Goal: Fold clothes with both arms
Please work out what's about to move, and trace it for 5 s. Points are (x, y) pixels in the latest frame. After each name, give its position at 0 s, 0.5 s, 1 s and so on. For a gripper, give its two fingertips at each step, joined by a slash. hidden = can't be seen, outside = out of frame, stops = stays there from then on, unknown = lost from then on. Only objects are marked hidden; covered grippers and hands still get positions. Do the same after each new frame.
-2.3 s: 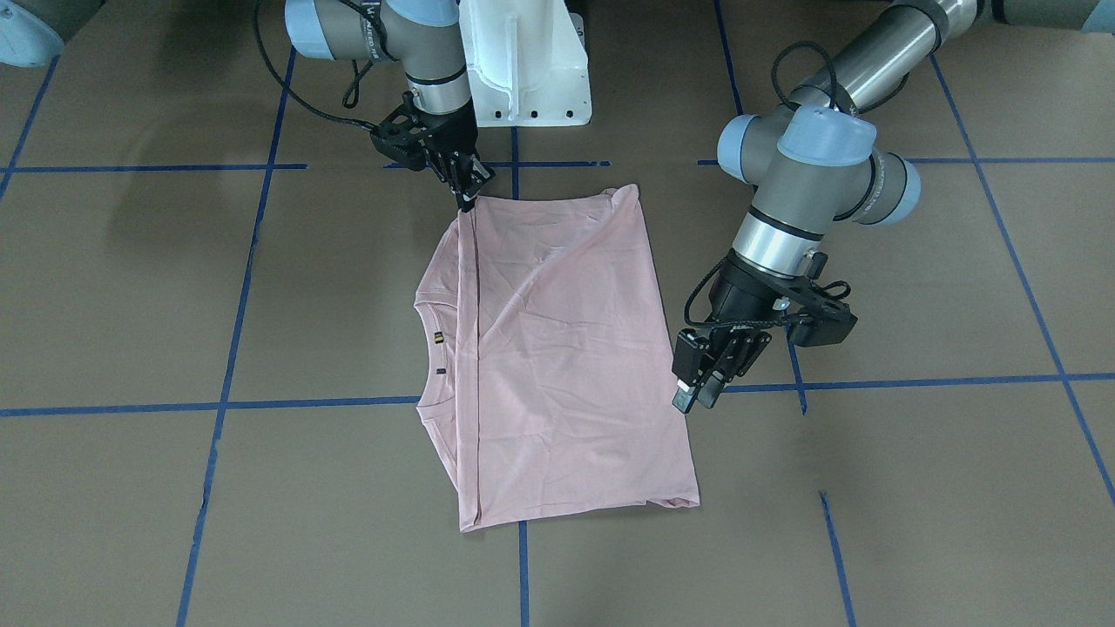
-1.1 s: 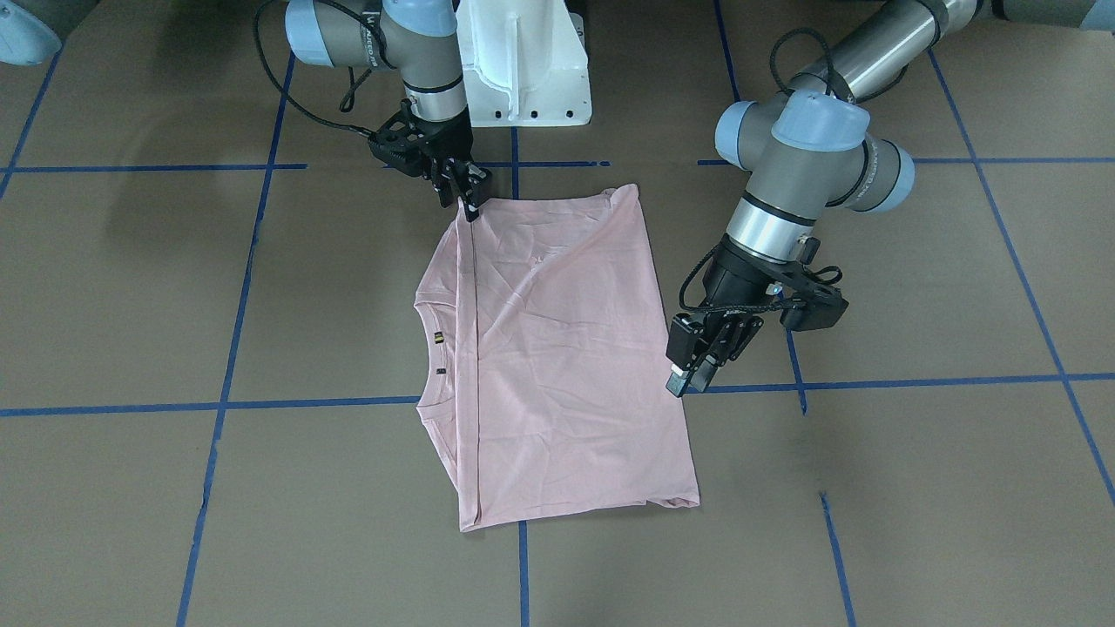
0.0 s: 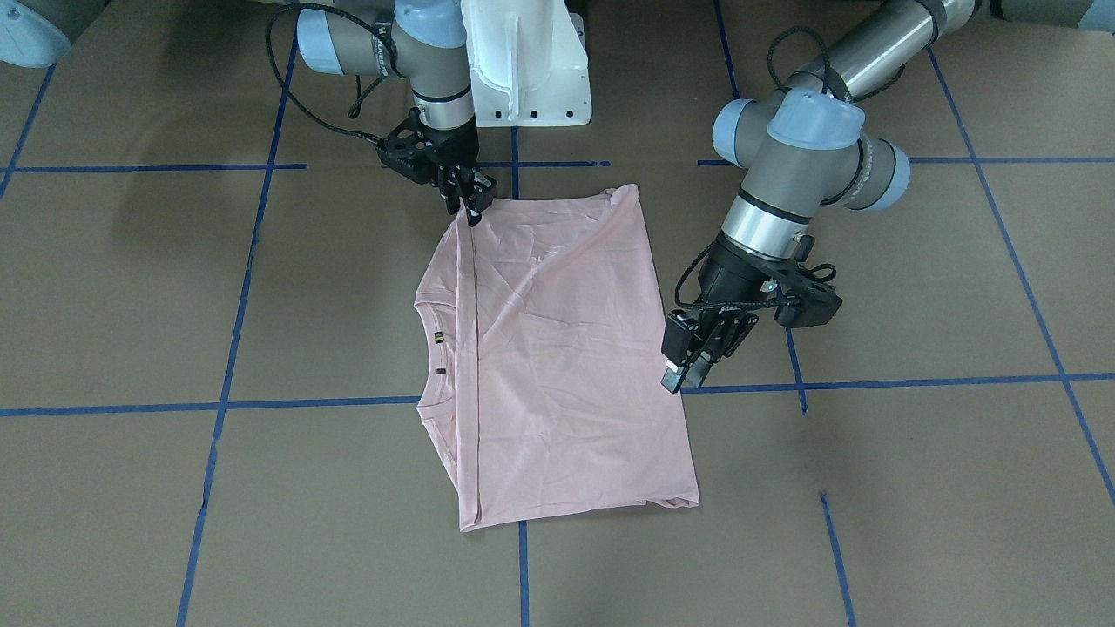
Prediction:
pink shirt: (557, 361) (557, 360) (557, 358) (557, 357) (556, 356) (556, 355) (556, 354) (556, 354) (556, 354) (543, 329) (530, 303)
robot's left gripper: (690, 389)/(668, 392) (698, 380)/(676, 384) (699, 371)/(678, 375) (652, 297)/(631, 302) (641, 207)/(618, 218) (655, 193)/(631, 207) (653, 189)/(629, 203) (647, 186)/(625, 198) (637, 195)/(636, 195) (636, 155)/(635, 156) (625, 114)/(624, 114)
robot's right gripper: (476, 226)/(454, 214) (467, 221)/(466, 221) (472, 214)/(471, 214) (471, 207)/(470, 206) (472, 205)/(471, 204) (472, 203)/(471, 202) (473, 200)/(472, 200) (473, 201)/(472, 200) (470, 201)/(469, 200) (459, 183)/(458, 183) (424, 104)/(422, 103)

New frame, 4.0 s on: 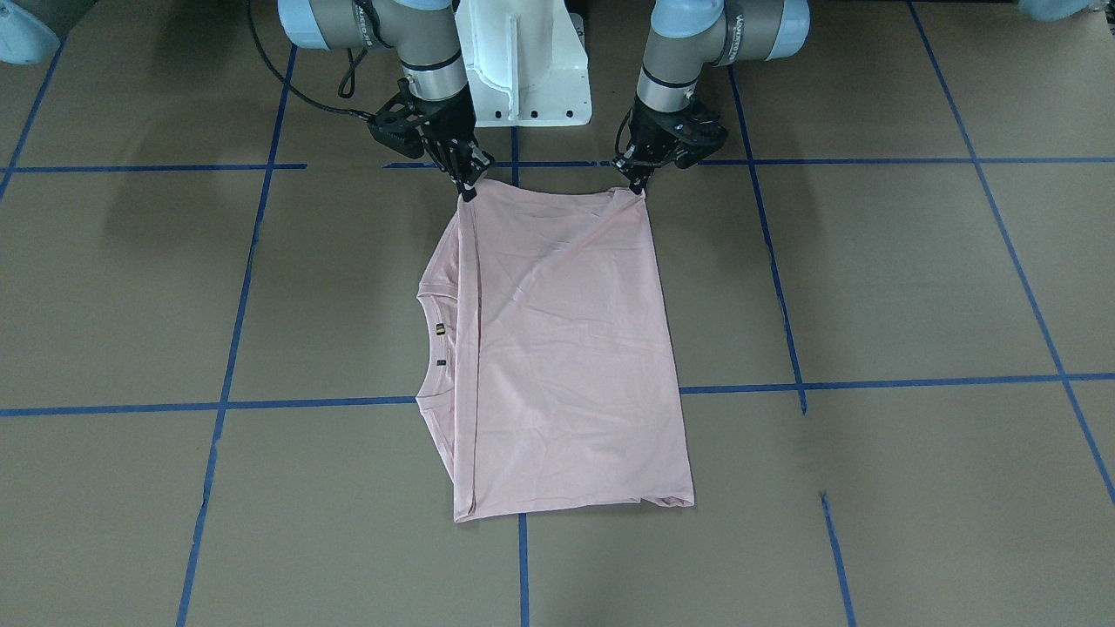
pink shirt: (556, 354) (542, 327) (529, 301) (518, 281) (520, 301) (521, 329) (521, 347) stops
robot's left gripper: (637, 195)/(636, 195) (635, 152)/(635, 152) (625, 115)/(624, 116) (628, 186)/(627, 186) (638, 254)/(637, 254) (633, 348)/(633, 349) (722, 438)/(692, 449) (789, 382)/(755, 387) (1025, 342)/(981, 338) outside outside
robot's right gripper: (470, 201)/(469, 200) (457, 180)/(456, 179) (424, 106)/(423, 105) (436, 203)/(435, 202) (444, 319)/(443, 318) (450, 392)/(449, 391) (396, 477)/(370, 454) (314, 461)/(267, 431) (41, 402)/outside outside outside

